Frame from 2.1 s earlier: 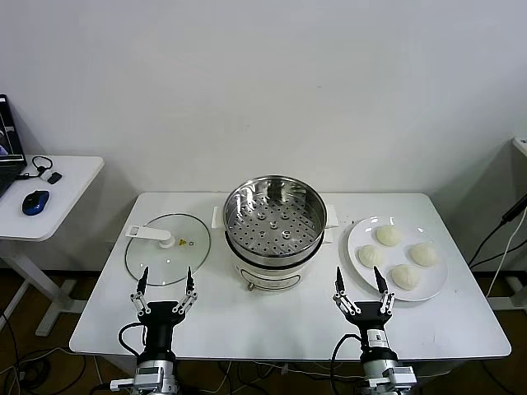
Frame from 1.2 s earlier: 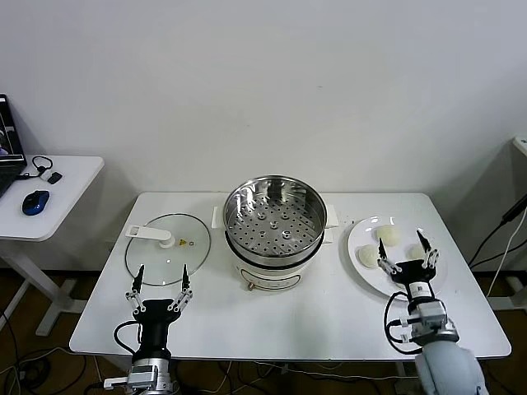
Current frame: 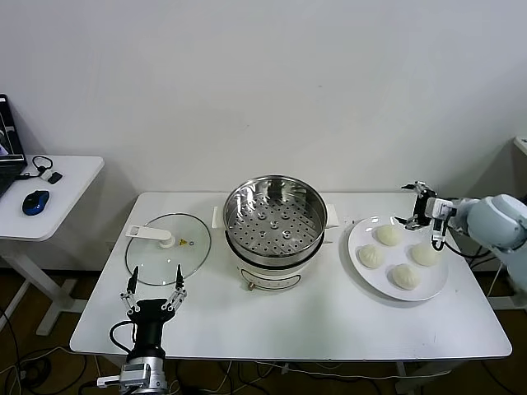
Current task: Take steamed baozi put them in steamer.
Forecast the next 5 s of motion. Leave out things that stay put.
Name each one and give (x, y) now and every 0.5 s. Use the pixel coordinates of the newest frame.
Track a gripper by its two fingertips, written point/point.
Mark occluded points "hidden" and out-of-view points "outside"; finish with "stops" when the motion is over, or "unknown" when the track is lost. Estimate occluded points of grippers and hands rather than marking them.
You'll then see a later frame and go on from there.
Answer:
white baozi: (389, 235) (389, 235) (389, 235) (389, 235) (388, 235) (388, 235) (390, 235) (387, 226) (384, 216) (374, 205) (336, 190)
robot's right gripper: (400, 197)/(396, 227) (408, 215)/(411, 243) (394, 208)/(398, 233) (386, 216)/(390, 240) (386, 223)/(390, 247) (387, 226)/(392, 250) (388, 226)/(391, 249) (387, 229)/(390, 247) (386, 219)/(390, 237) (360, 191)/(372, 210) (316, 184)/(335, 200)

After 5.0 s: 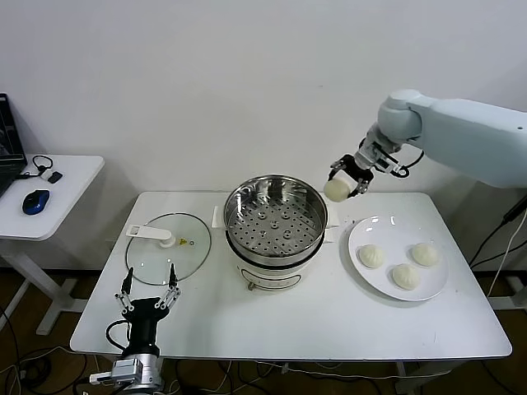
white baozi: (336, 190) (300, 188) (284, 195) (275, 198) stops
robot's right gripper: (316, 184)/(335, 200) (280, 185)/(304, 196) (266, 194)/(289, 203) (260, 195)/(282, 206) (264, 186)/(288, 199) (285, 174)/(312, 190) (332, 173)/(351, 197) (366, 202)/(375, 228) (375, 229)/(382, 254) (374, 246)/(380, 272) (368, 245)/(373, 269)

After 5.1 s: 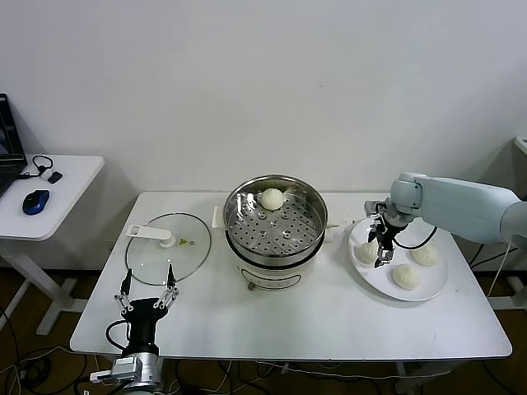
white baozi: (369, 253) (371, 256) (371, 256) (371, 256) (370, 240) (354, 218) (315, 193) (271, 204) (252, 216) (246, 221) (245, 221)
robot's right gripper: (367, 244)/(372, 269) (367, 242)/(372, 267) (367, 244)/(372, 269) (368, 250)/(372, 265) (369, 236)/(373, 251) (351, 201)/(356, 217) (302, 186)/(306, 202) (260, 201)/(263, 216) (246, 210)/(249, 226) (241, 205)/(245, 229) (262, 195)/(268, 221)

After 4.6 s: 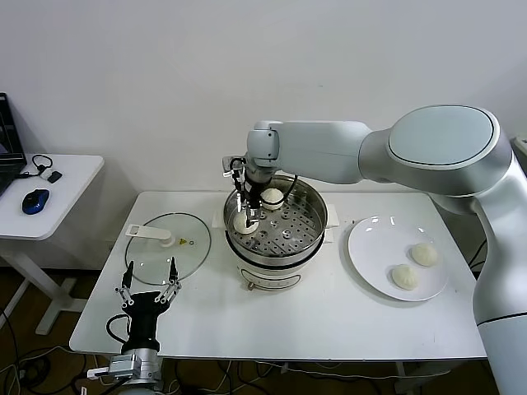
white baozi: (405, 276) (405, 276) (405, 276) (405, 276) (405, 276) (405, 276) (404, 276) (404, 276) (404, 273) (393, 256) (351, 222)
robot's left gripper: (130, 259)/(171, 255) (127, 259)/(168, 255) (126, 260)/(167, 255) (129, 263)/(169, 258) (130, 267)/(170, 262) (129, 269)/(170, 264) stops
robot's right gripper: (241, 203)/(245, 229) (273, 192)/(279, 219) (341, 201)/(350, 228) (391, 227)/(400, 256) (406, 255)/(416, 284) (403, 262)/(412, 291) (400, 263)/(409, 291) (401, 266)/(409, 293) (402, 268)/(407, 287) (391, 244)/(398, 262) (347, 207)/(359, 225)

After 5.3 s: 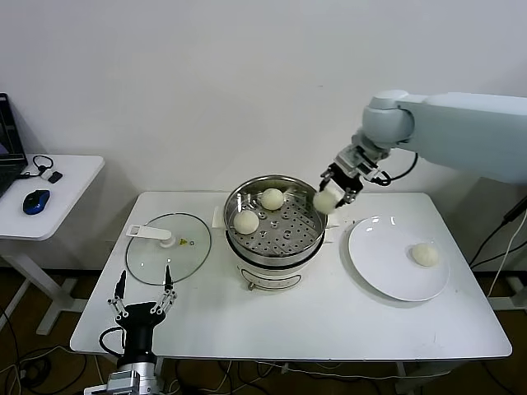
white baozi: (325, 202) (280, 204) (268, 225) (276, 239) (277, 244) stops
robot's left gripper: (123, 268)/(165, 263) (120, 271)/(163, 265) (119, 273)/(161, 267) (119, 273)/(161, 267) (118, 273)/(160, 266) (119, 272)/(162, 265) (125, 271)/(166, 265) (130, 272)/(171, 267) (125, 277)/(167, 271) (124, 282)/(166, 276) (124, 284)/(166, 279)
robot's right gripper: (313, 195)/(328, 211) (265, 203)/(286, 214) (255, 224)/(280, 234) (263, 237)/(287, 244) (258, 241)/(288, 250) (265, 232)/(297, 241) (311, 202)/(340, 222) (364, 206)/(381, 233) (398, 221)/(413, 247) (411, 226)/(426, 251) (421, 234)/(434, 259)

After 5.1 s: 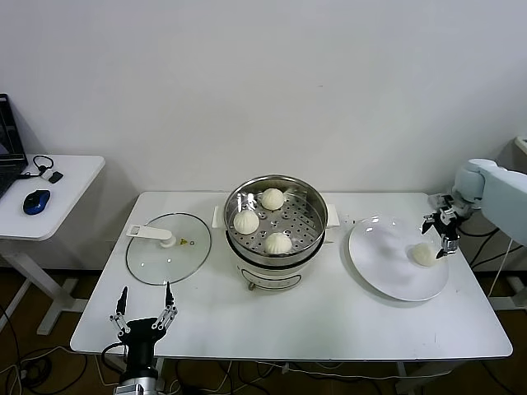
white baozi: (424, 254) (424, 254) (425, 254) (426, 253) (427, 249) (417, 219) (372, 202) (324, 193) (303, 205) (299, 214) (298, 218)
robot's left gripper: (124, 284)/(166, 279) (126, 284)/(167, 279) (129, 284)/(169, 279) (126, 283)/(167, 277) (126, 282)/(167, 276) (130, 277)/(171, 272) (136, 272)/(177, 269) (133, 273)/(174, 269) (126, 273)/(167, 268) (122, 273)/(163, 267) (120, 272)/(162, 267)
robot's right gripper: (421, 236)/(434, 261) (419, 242)/(431, 267) (418, 243)/(430, 268) (420, 245)/(429, 266) (423, 242)/(432, 261) (414, 211)/(424, 231) (361, 181)/(369, 203) (319, 184)/(325, 206) (300, 198)/(305, 219) (296, 205)/(302, 228) (295, 201)/(302, 227)

